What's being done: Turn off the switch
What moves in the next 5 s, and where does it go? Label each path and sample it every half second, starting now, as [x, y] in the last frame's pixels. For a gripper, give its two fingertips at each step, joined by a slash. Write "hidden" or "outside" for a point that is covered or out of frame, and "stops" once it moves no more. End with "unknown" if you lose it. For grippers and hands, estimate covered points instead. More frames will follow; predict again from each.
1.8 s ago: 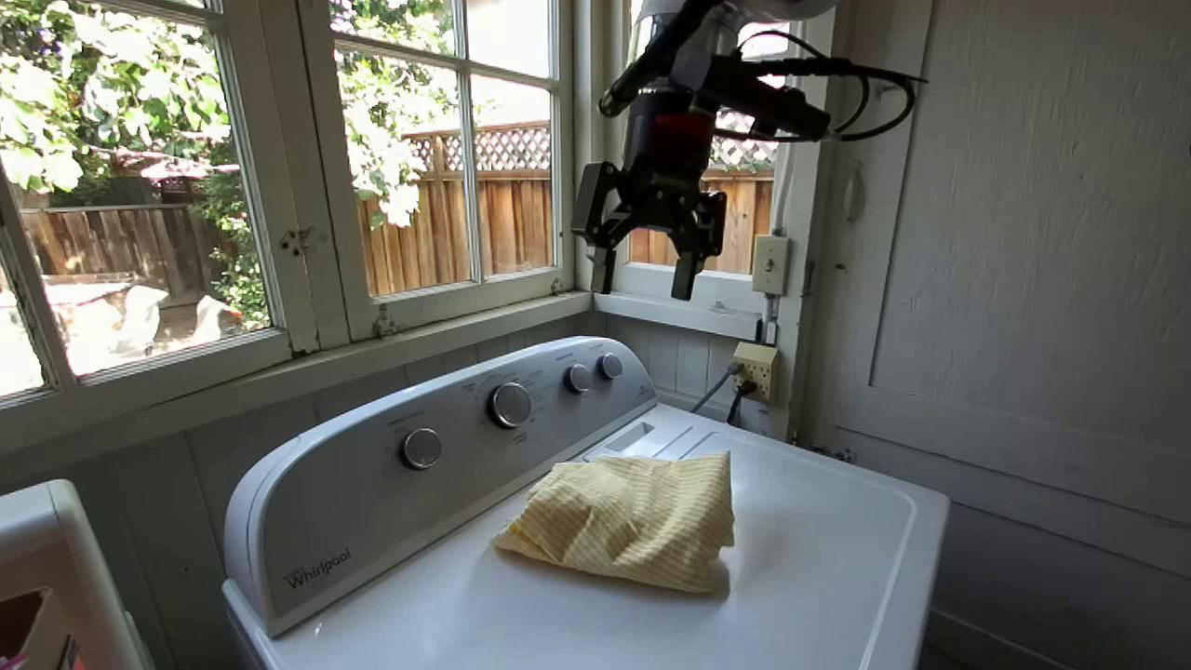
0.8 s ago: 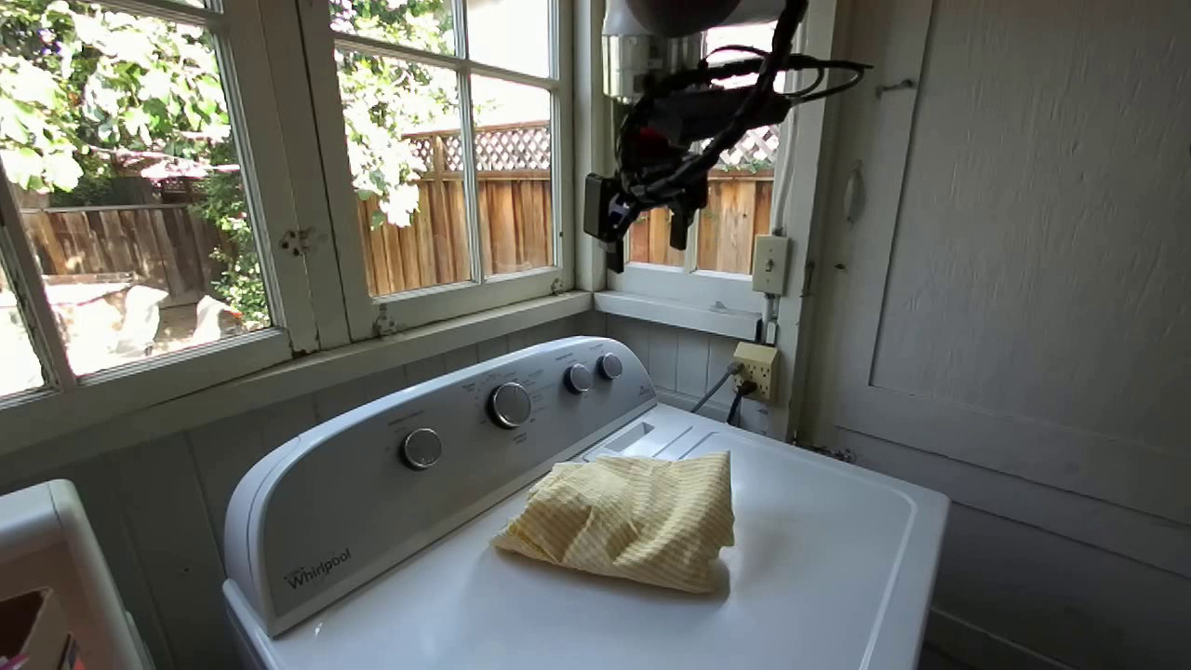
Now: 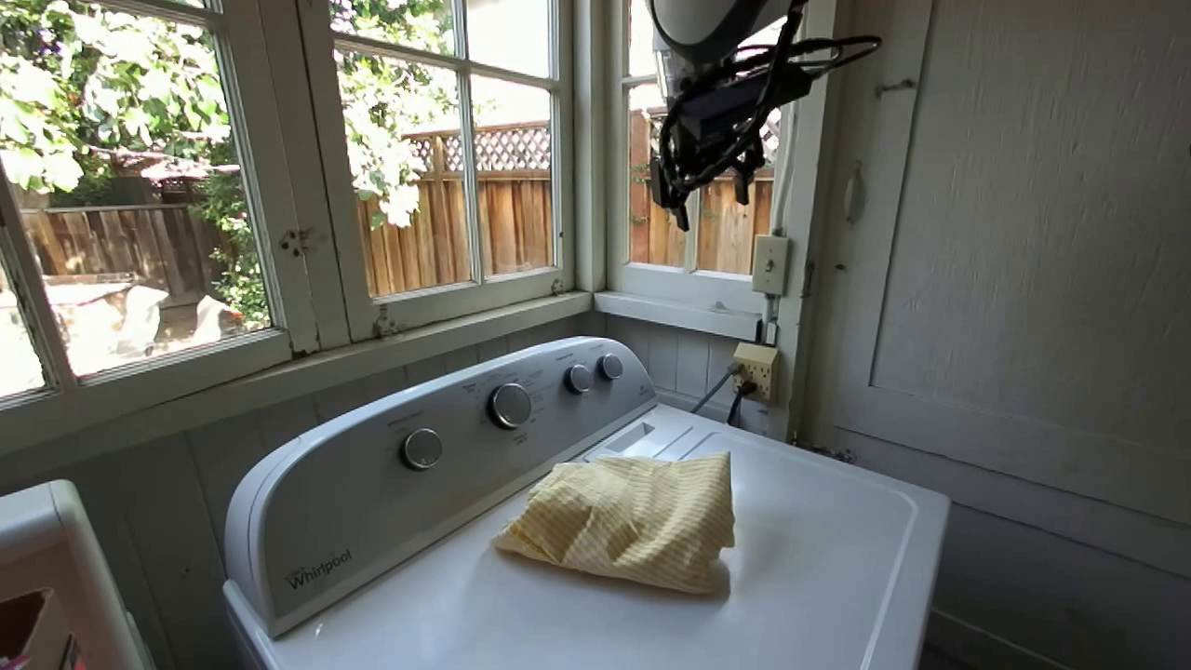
gripper: [741, 202]/[687, 227] [742, 208]/[688, 231] [744, 210]/[691, 235] [738, 237]/[697, 256] [744, 239]/[732, 244] [754, 245]/[754, 245] [759, 250]/[758, 250] [762, 246]/[761, 246] [767, 254]/[767, 254] stops

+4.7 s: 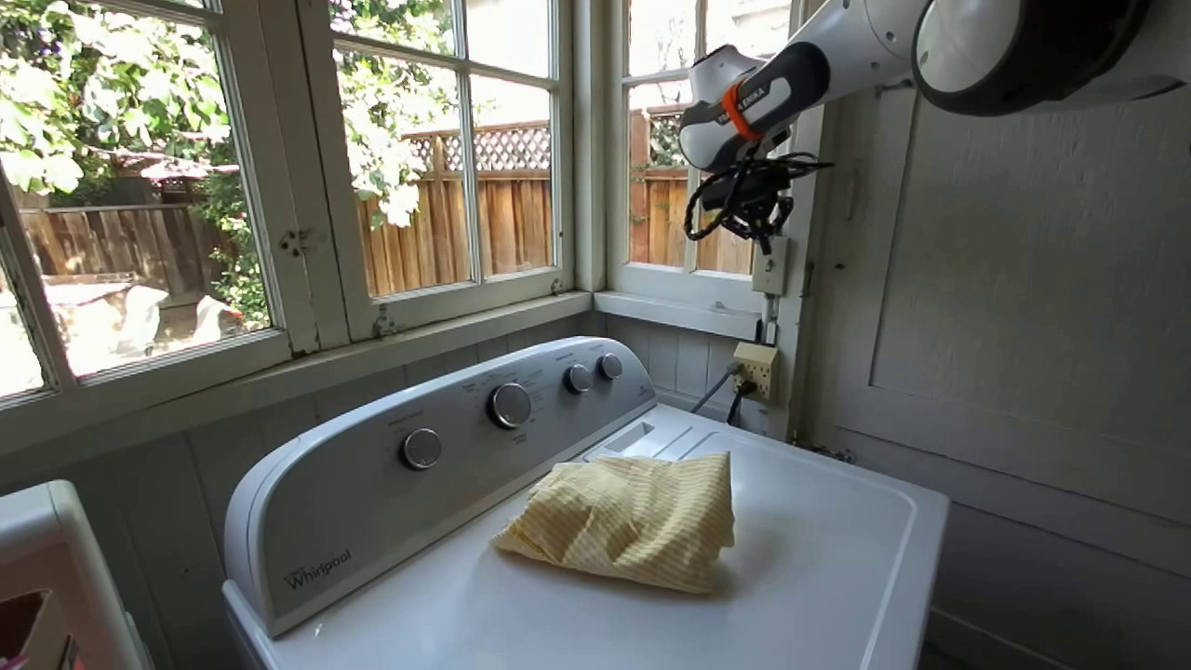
gripper: [771, 251]/[770, 251] [770, 258]/[770, 258] [770, 259]/[769, 260] [770, 260]/[769, 260] [771, 265]/[770, 265] [776, 277]/[775, 277] [782, 265]/[781, 265] [775, 263]/[775, 263] [767, 254]/[767, 254] [764, 253]/[764, 253] [769, 263]/[768, 263]

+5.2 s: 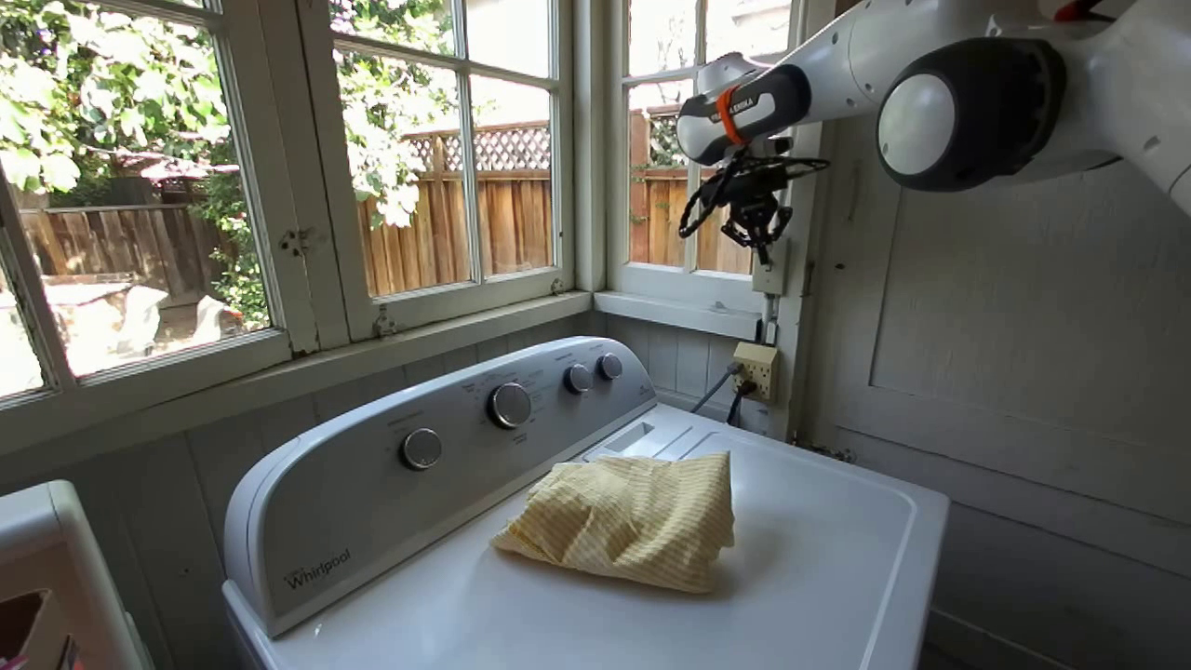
gripper: [769, 261]/[769, 261] [769, 258]/[768, 258] [769, 264]/[769, 264] [769, 267]/[769, 267] [777, 284]/[777, 284] [776, 266]/[776, 266] [774, 254]/[774, 254] stops

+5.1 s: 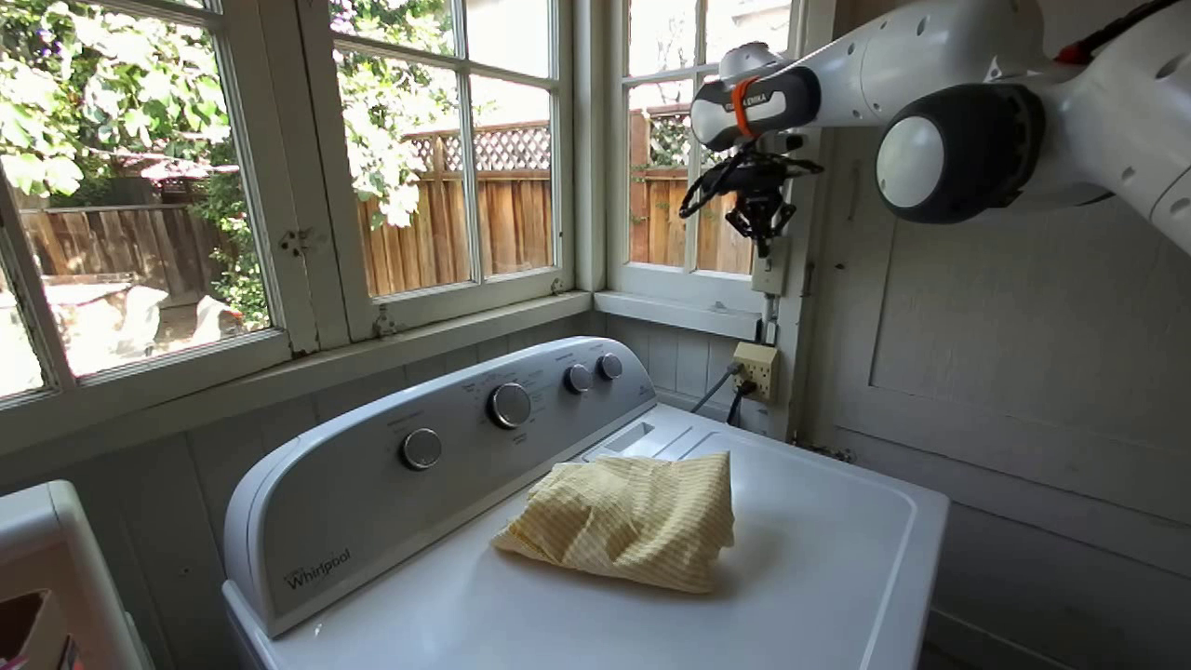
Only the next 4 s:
gripper: [768, 255]/[768, 255] [769, 259]/[768, 259] [768, 261]/[767, 261] [767, 264]/[766, 264] [764, 281]/[764, 281] [771, 269]/[771, 269] [786, 238]/[776, 240] [826, 220]/[790, 228] [860, 212]/[827, 215]

